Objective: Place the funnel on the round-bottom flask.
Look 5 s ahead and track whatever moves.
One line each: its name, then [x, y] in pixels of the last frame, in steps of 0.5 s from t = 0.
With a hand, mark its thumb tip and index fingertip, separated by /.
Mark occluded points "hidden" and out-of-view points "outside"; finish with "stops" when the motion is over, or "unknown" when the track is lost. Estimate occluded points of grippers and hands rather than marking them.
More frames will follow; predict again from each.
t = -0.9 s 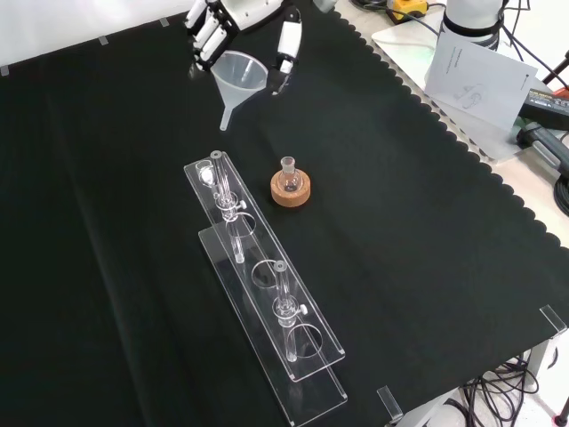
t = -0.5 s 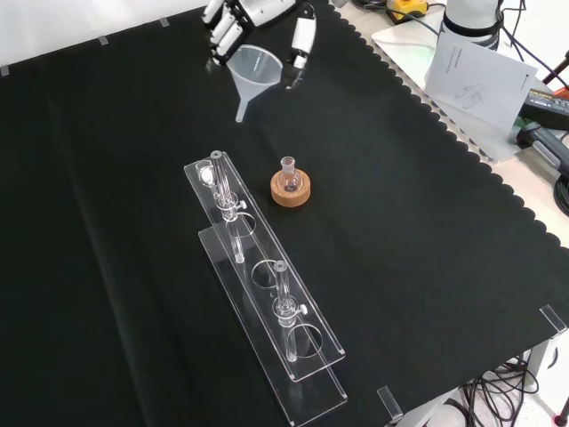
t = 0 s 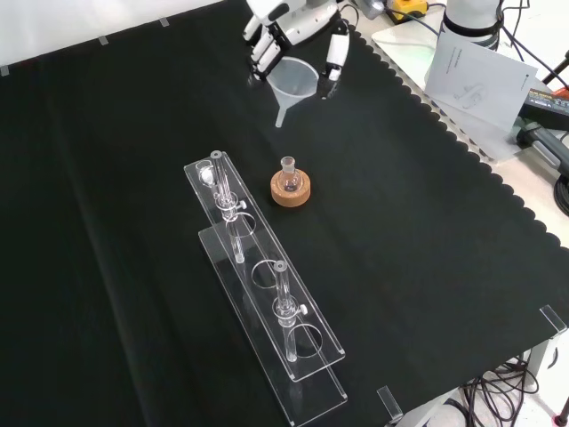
translucent plastic funnel: [291, 86] [301, 102] [299, 111] [294, 118] [290, 123] [291, 126] [294, 135] [295, 140] [293, 140] [293, 146] [290, 142]
white five-fingered robot hand: [325, 97]/[254, 84] [335, 112]/[266, 101] [331, 121]/[265, 111] [325, 127]/[260, 119] [320, 132]/[256, 126] [321, 135]/[257, 129] [325, 144]/[261, 138] [326, 150]/[262, 144] [322, 149]/[259, 143] [323, 155]/[261, 149] [318, 151]/[257, 145]

